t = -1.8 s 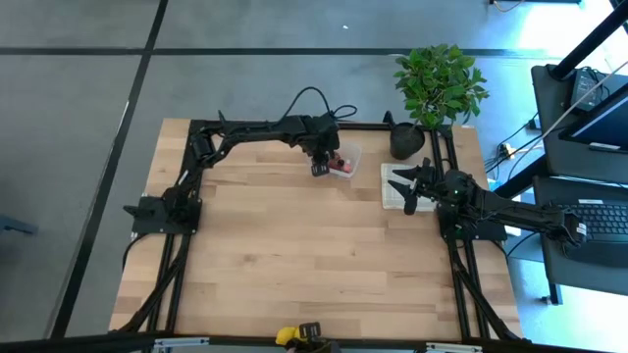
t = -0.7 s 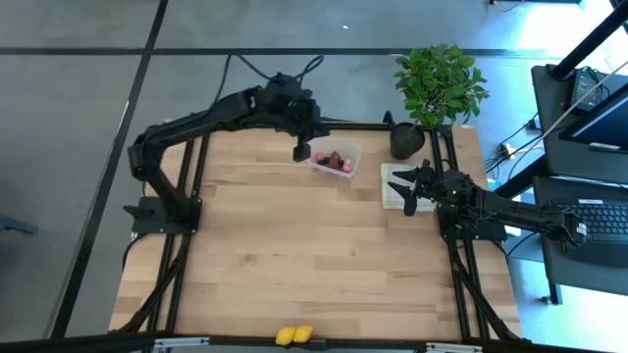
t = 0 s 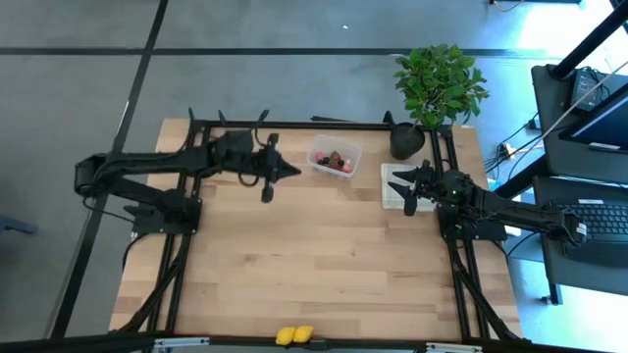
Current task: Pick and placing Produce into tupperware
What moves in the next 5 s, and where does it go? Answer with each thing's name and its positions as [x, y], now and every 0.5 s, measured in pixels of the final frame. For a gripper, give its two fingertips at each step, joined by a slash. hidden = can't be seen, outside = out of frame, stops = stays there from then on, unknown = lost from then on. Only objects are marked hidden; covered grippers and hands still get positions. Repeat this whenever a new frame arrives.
robot's left gripper: [301, 171]/[301, 171] [295, 197]/[295, 199] [290, 195]/[289, 204] [290, 192]/[288, 209] [289, 180]/[290, 197] [287, 173]/[290, 187] [292, 206]/[288, 224] [282, 244]/[278, 263] [288, 277]/[283, 296] [293, 305]/[289, 326] [286, 321]/[284, 341]

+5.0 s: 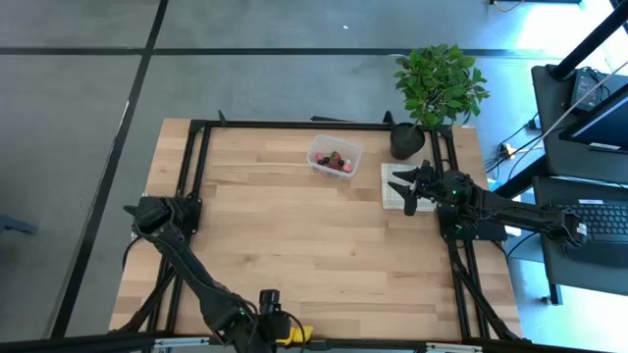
yellow lemon: [286, 335] [286, 335] [286, 335] hidden hidden hidden hidden hidden [293, 314] hidden [337, 154]
robot's left gripper: [286, 321]/[284, 341] [285, 324]/[285, 344] [283, 324]/[283, 342] [287, 327]/[286, 345] [288, 323]/[288, 341] [285, 322]/[286, 340] [285, 323]/[285, 338] [286, 315]/[286, 330] [294, 265]/[297, 280] [322, 191]/[325, 204] [337, 138]/[343, 149]

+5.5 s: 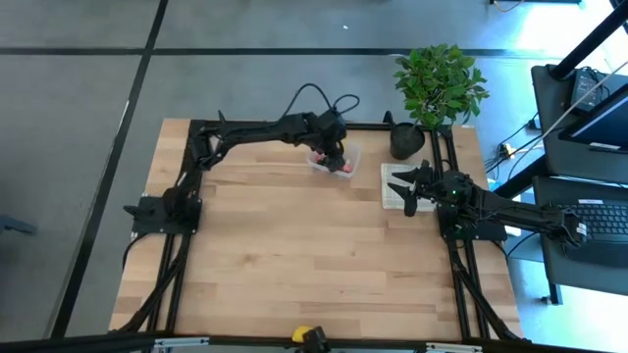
yellow lemon: [337, 149] hidden hidden hidden hidden hidden [336, 164] stops
robot's left gripper: [335, 146]/[340, 156] [334, 158]/[339, 167] [333, 158]/[338, 168] [334, 158]/[339, 168] [334, 157]/[339, 168] [335, 151]/[341, 164] [338, 144]/[340, 163] [319, 213]/[314, 234] [304, 278]/[296, 300] [306, 315]/[300, 337] [309, 317]/[306, 340]

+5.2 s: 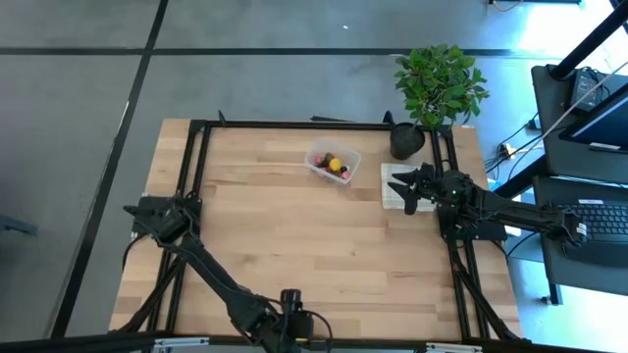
yellow lemon: [303, 334] [303, 334] [303, 334] [303, 334] [303, 334] [305, 332] [308, 329] [309, 328] stops

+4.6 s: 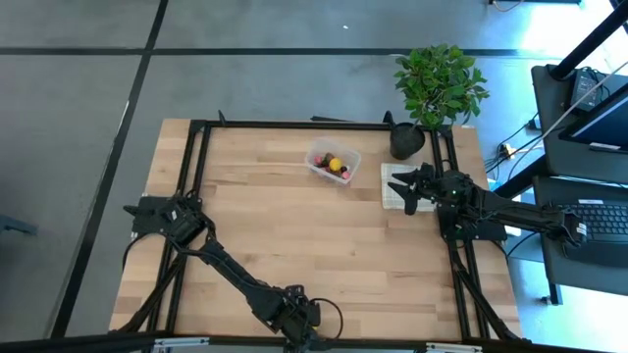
robot's left gripper: [306, 315]/[306, 334] [307, 317]/[307, 332] [308, 319]/[308, 327] stops
robot's right gripper: [388, 183]/[392, 175] [388, 183]/[392, 175] [388, 183]/[392, 175] [388, 183]/[392, 175] [395, 171]/[396, 162] [395, 195]/[393, 181] [374, 227]/[373, 214] [367, 268]/[368, 256] [349, 298]/[348, 284] [342, 314]/[339, 301] [338, 325]/[333, 306]

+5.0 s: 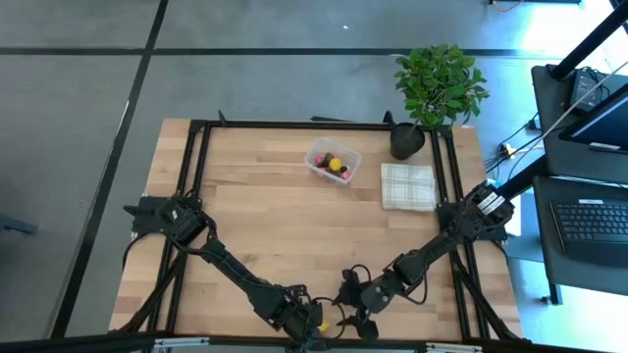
yellow lemon: [321, 325] [321, 325] [321, 325] [321, 325] [320, 323] [319, 323] [318, 323] [316, 324] [315, 322] [312, 311] [310, 299]
robot's left gripper: [308, 324]/[308, 325] [308, 325]/[308, 325] [310, 323]/[310, 325] [310, 323]/[310, 323] [313, 321]/[312, 323] [312, 322]/[312, 323] [311, 321]/[311, 321] [311, 321]/[311, 322] [310, 321]/[310, 321] [311, 321]/[311, 321] [295, 311]/[295, 313]
robot's right gripper: [338, 325]/[333, 306] [335, 321]/[330, 300] [333, 324]/[329, 303] [324, 332]/[321, 311] [323, 330]/[320, 310] [320, 327]/[318, 312] [320, 325]/[318, 311] [315, 326]/[312, 309] [311, 328]/[308, 311] [311, 328]/[308, 313] [310, 317]/[308, 303]

